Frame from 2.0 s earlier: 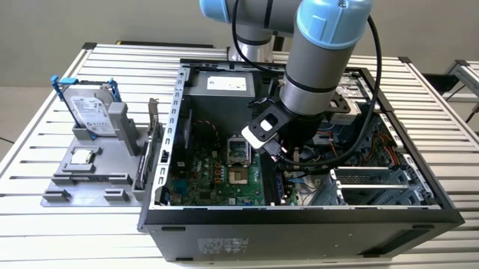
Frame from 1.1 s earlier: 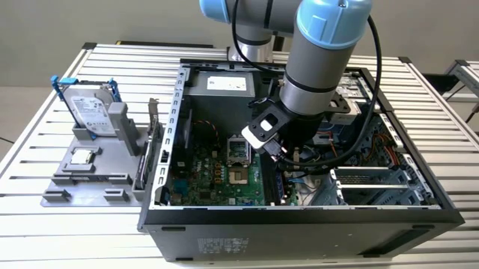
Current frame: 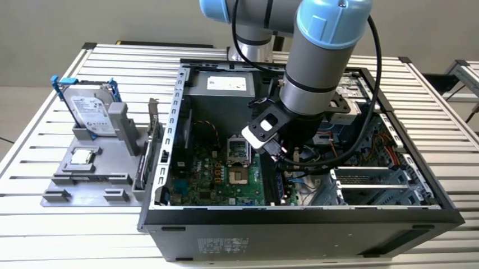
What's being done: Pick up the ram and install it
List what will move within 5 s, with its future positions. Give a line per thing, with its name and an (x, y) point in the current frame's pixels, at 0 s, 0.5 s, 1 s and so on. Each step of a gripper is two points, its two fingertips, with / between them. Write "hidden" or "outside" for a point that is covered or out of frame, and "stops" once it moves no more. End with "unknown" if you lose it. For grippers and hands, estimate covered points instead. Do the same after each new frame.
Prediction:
gripper: (279, 171)/(279, 171) (280, 171)/(280, 171) (279, 171)/(279, 171) (279, 171)/(279, 171) (280, 171)/(280, 171) (280, 169)/(280, 169) (281, 167)/(281, 167) (282, 164)/(282, 164) (284, 160)/(284, 160) (285, 157)/(285, 157) (286, 154)/(286, 154)

